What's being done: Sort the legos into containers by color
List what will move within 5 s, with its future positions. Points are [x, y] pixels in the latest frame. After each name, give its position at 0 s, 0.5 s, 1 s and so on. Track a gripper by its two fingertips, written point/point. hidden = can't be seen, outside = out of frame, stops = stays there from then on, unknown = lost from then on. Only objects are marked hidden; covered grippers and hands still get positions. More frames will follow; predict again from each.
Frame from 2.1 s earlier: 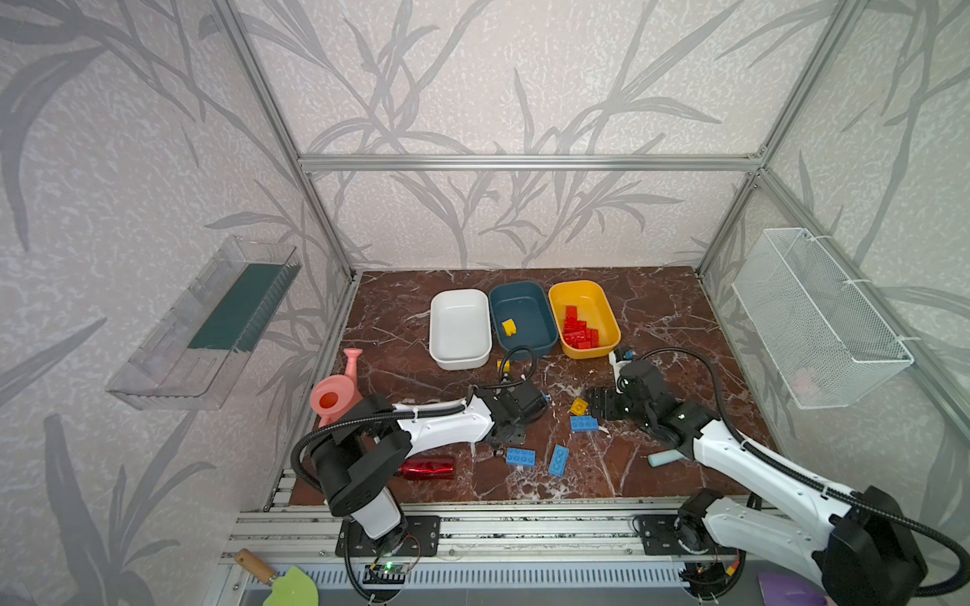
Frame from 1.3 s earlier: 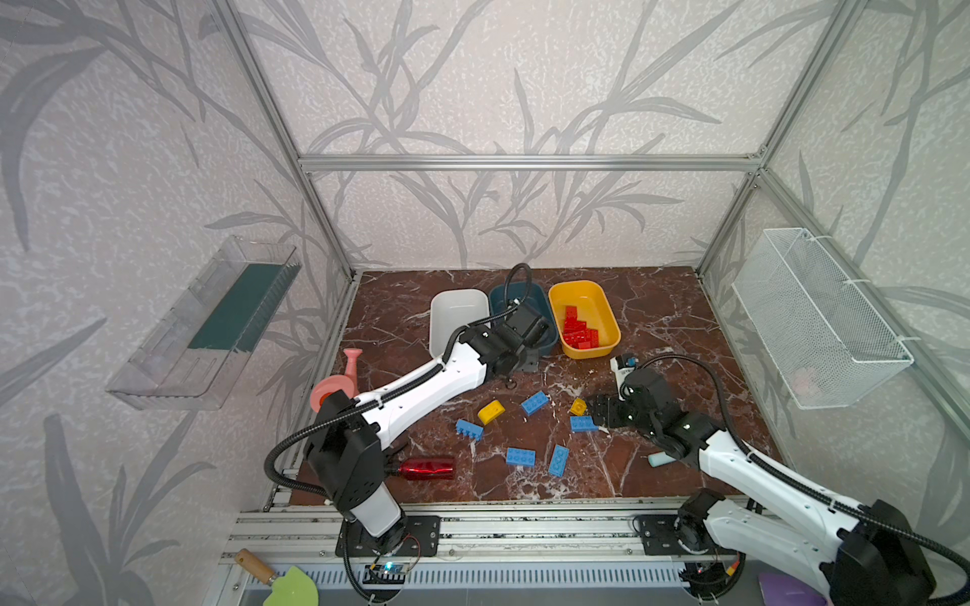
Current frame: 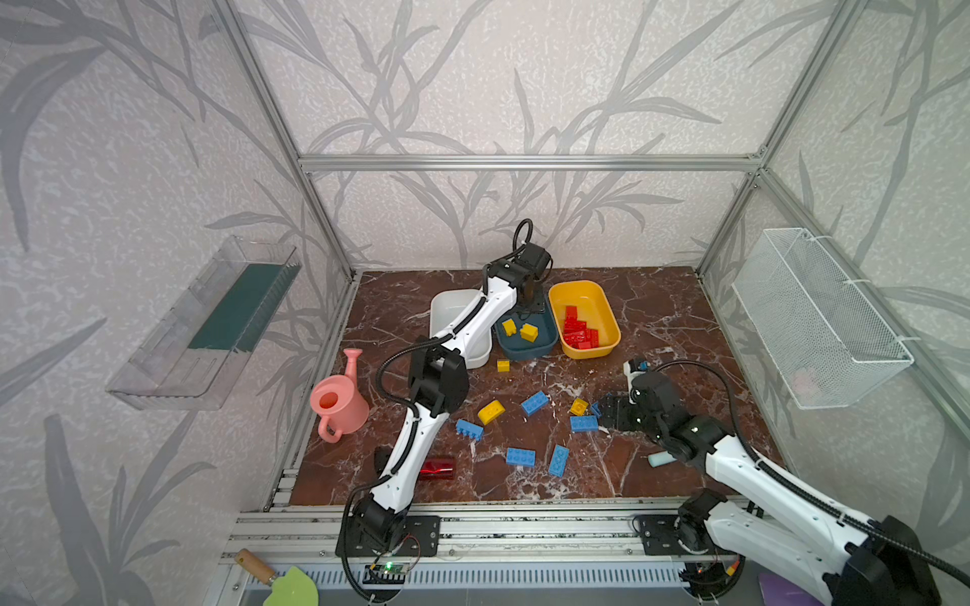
small yellow lego brick: hidden hidden [617, 414] [609, 416] [605, 417] hidden hidden [550, 356] [533, 342] [518, 336] [519, 342]
left gripper: [520, 320]/[538, 317] [495, 383]/[515, 374] [473, 433]/[496, 420] [467, 434]/[490, 424] [461, 437]/[485, 427] [458, 439]/[482, 429] [457, 442]/[481, 431] [455, 448]/[478, 437] [454, 451]/[477, 440] [453, 451]/[477, 441] [459, 445]/[482, 435]
right gripper: [600, 400]/[602, 423] [605, 399]/[609, 421] [609, 399]/[615, 420] [610, 403]/[613, 423] [606, 407]/[609, 425] [597, 409]/[602, 425] [584, 396]/[590, 409] [559, 363]/[566, 374] [531, 336]/[539, 345] [515, 326]/[526, 335] [526, 327]/[537, 340]

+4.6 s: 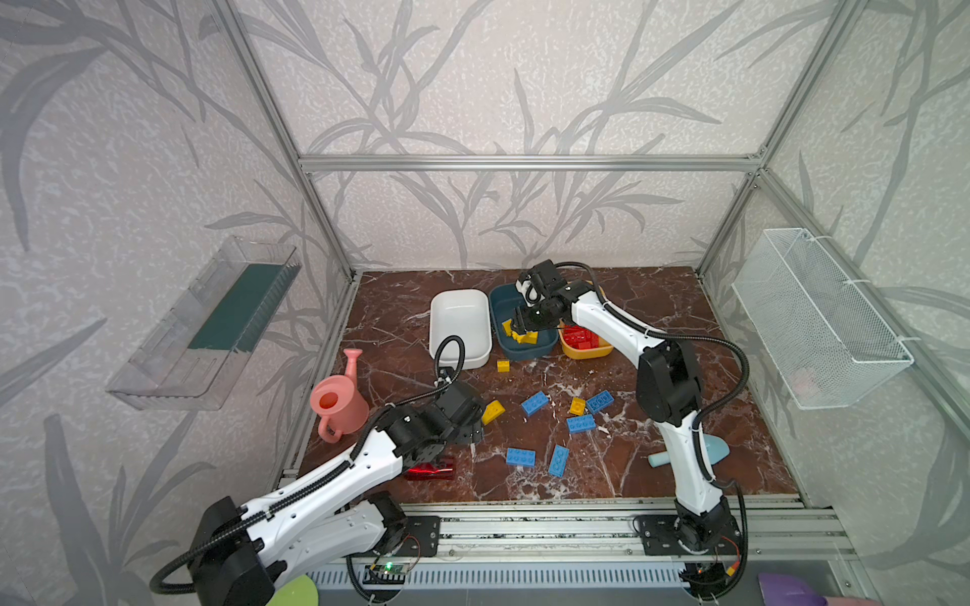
long yellow lego brick: [491, 412] [491, 412] hidden hidden [491, 414] [498, 394] [516, 340] [518, 324] stops
left gripper: [453, 451]/[477, 441] [461, 444]/[483, 433] [478, 434]/[502, 425] [482, 425]/[505, 417] [483, 420]/[499, 417] [491, 398]/[506, 394] [508, 345]/[523, 340] [511, 325]/[528, 322] [507, 320]/[526, 315] [484, 342]/[506, 333] [449, 402]/[472, 392]
right gripper: [514, 326]/[526, 335] [529, 327]/[540, 341] [569, 373]/[577, 392] [577, 388]/[587, 409] [579, 391]/[590, 414] [579, 395]/[591, 418] [581, 403]/[592, 424] [584, 408]/[594, 430] [583, 410]/[593, 431] [576, 402]/[583, 424] [567, 396]/[573, 417]

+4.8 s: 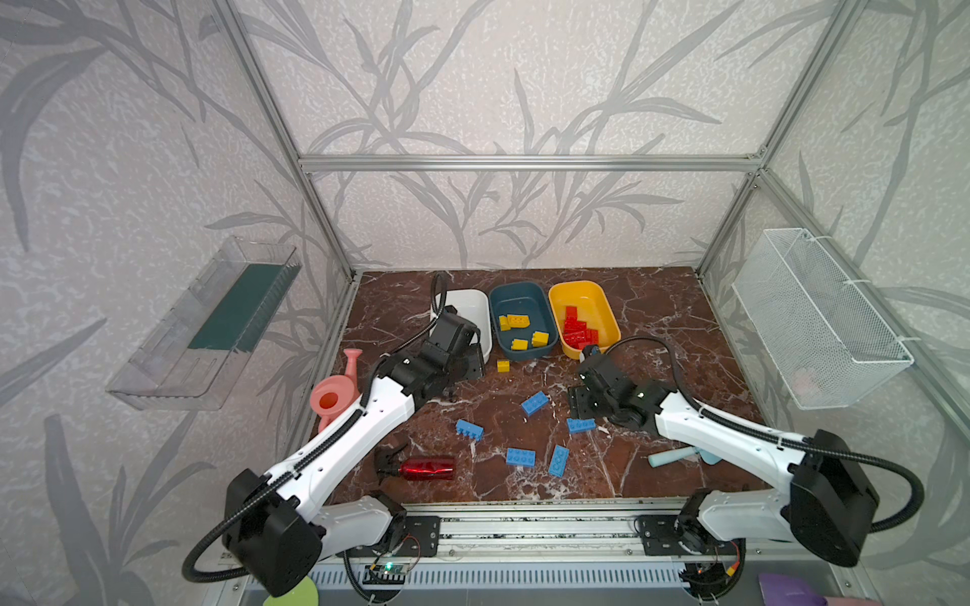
left gripper: [455, 388]/[477, 377] [441, 424]/[463, 415] [440, 430]/[462, 420] [441, 433]/[463, 423] [441, 436]/[465, 425] [446, 435]/[468, 424] [463, 419]/[486, 408] [489, 392]/[510, 380] [499, 380]/[517, 371] [503, 377]/[515, 372] [505, 371]/[517, 366]
right gripper: [570, 395]/[574, 417] [563, 398]/[569, 417] [554, 395]/[562, 409] [536, 361]/[544, 372] [524, 336]/[532, 346] [517, 323]/[529, 333] [542, 336]/[551, 353] [582, 391]/[590, 411] [588, 399]/[596, 421] stops

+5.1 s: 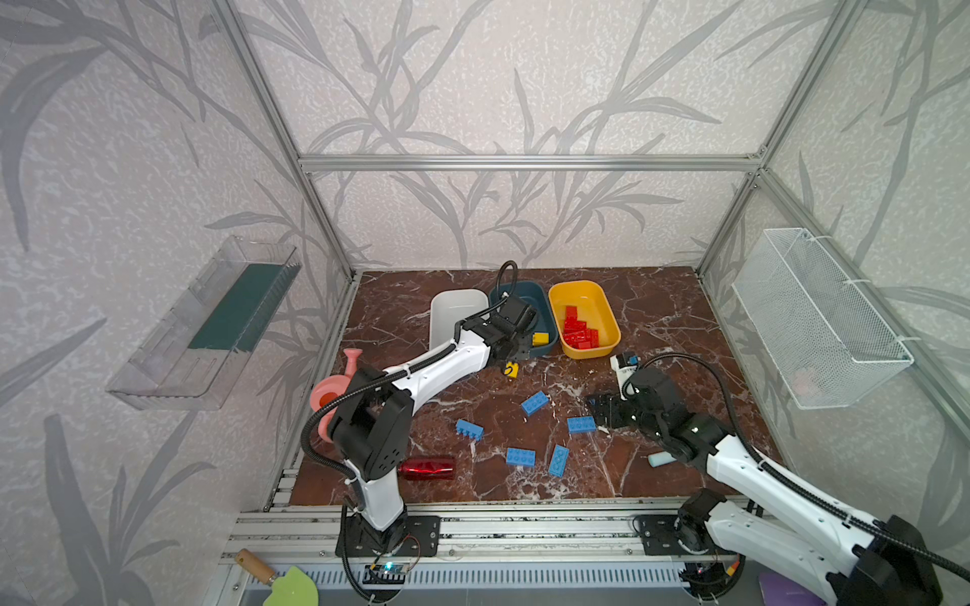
small yellow lego brick: [511, 368] [496, 370] hidden hidden hidden hidden [516, 340] [524, 338] stops
left gripper: [505, 370]/[517, 365] [514, 344]/[532, 339] [488, 391]/[509, 380] [494, 386]/[512, 379] [498, 383]/[509, 379] [498, 378]/[508, 373] [510, 341]/[523, 338] [507, 333]/[524, 329] [489, 354]/[508, 347] [459, 394]/[482, 383] [441, 412]/[462, 401]
right gripper: [588, 400]/[596, 421] [590, 401]/[597, 424] [587, 406]/[596, 427] [587, 406]/[596, 429] [587, 408]/[596, 429] [587, 408]/[596, 429] [585, 409]/[595, 430] [575, 418]/[587, 438] [554, 419]/[567, 439] [524, 417]/[540, 435] [517, 409]/[530, 426]

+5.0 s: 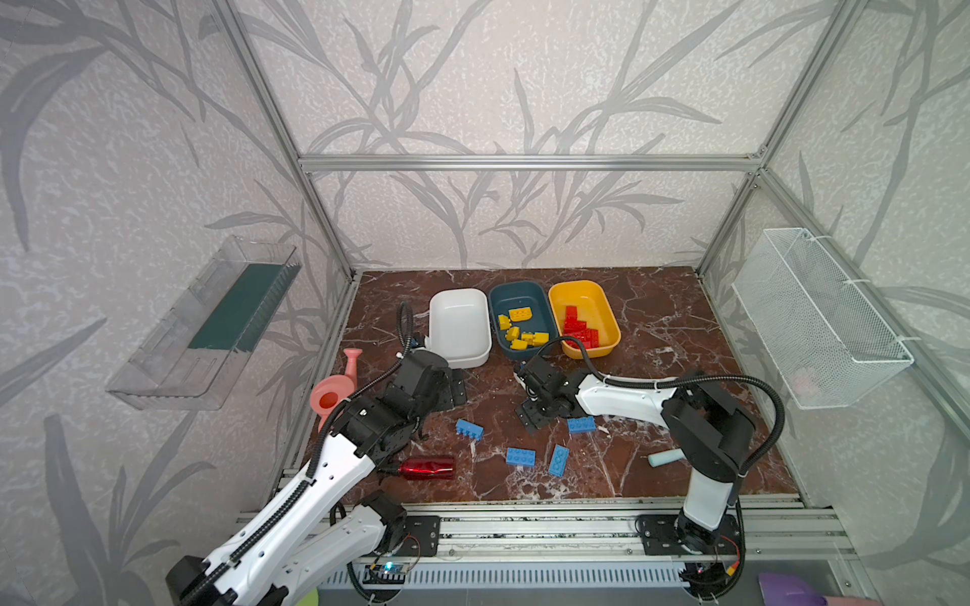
blue lego brick: hidden hidden [497, 365] hidden [456, 323] [456, 323] [456, 323] [456, 323] [456, 323] hidden hidden
blue lego brick: [470, 430] [470, 430] [470, 430] [470, 430] [470, 430] hidden hidden hidden [482, 420] [477, 369] [465, 336]
left gripper: [441, 412]/[462, 401] [432, 427]/[454, 416] [426, 439]/[449, 428] [429, 442]/[452, 432] [438, 445]/[461, 435] [461, 451]/[485, 442] [470, 450]/[494, 438] [477, 441]/[497, 430] [479, 428]/[490, 420] [473, 377]/[485, 371] [459, 340]/[473, 336]
right gripper: [517, 409]/[530, 426] [517, 401]/[526, 414] [484, 366]/[495, 378] [450, 342]/[461, 355] [459, 342]/[471, 358] [521, 338]/[532, 356] [548, 368]/[557, 386] [559, 380]/[569, 400] [563, 386]/[574, 407] [567, 398]/[579, 419] [568, 412]/[581, 433]

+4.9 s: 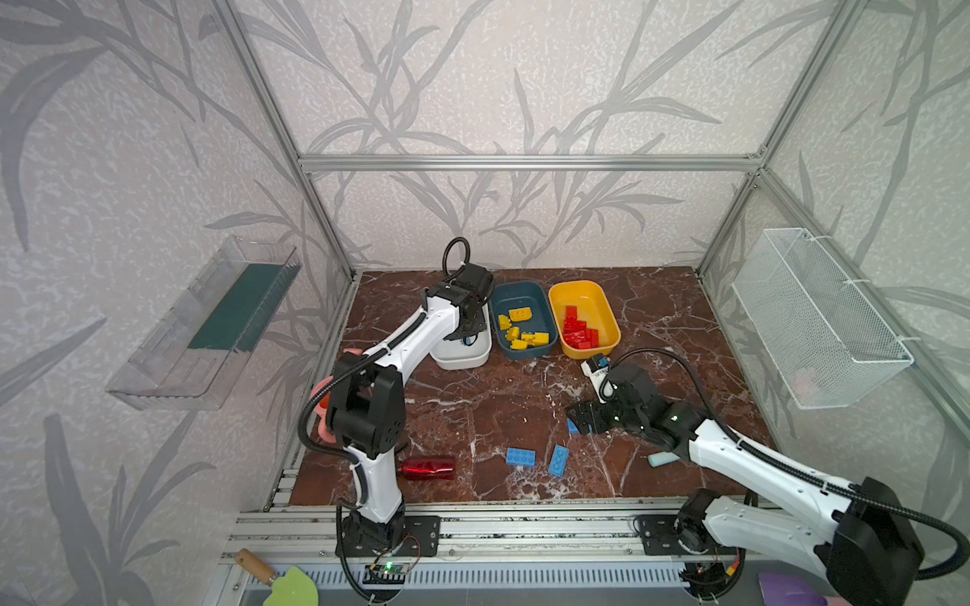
blue lego brick: [558, 461] [558, 461] [558, 461] [558, 461] [558, 461] hidden hidden hidden [503, 373] hidden [471, 347]
left gripper: [461, 342]/[474, 338] [453, 329]/[468, 329] [452, 321]/[473, 314] [450, 369]/[472, 360] [449, 417]/[471, 406] [445, 422]/[468, 412] [442, 428]/[465, 417] [433, 430]/[456, 420] [423, 437]/[448, 427] [426, 442]/[450, 432] [436, 450]/[460, 439]
right gripper: [568, 411]/[580, 432] [568, 417]/[582, 438] [570, 424]/[584, 445] [562, 439]/[576, 460] [555, 454]/[568, 474] [550, 457]/[563, 472] [544, 459]/[557, 471] [530, 444]/[541, 453] [492, 370]/[502, 381] [458, 336]/[468, 348] [464, 338]/[474, 354]

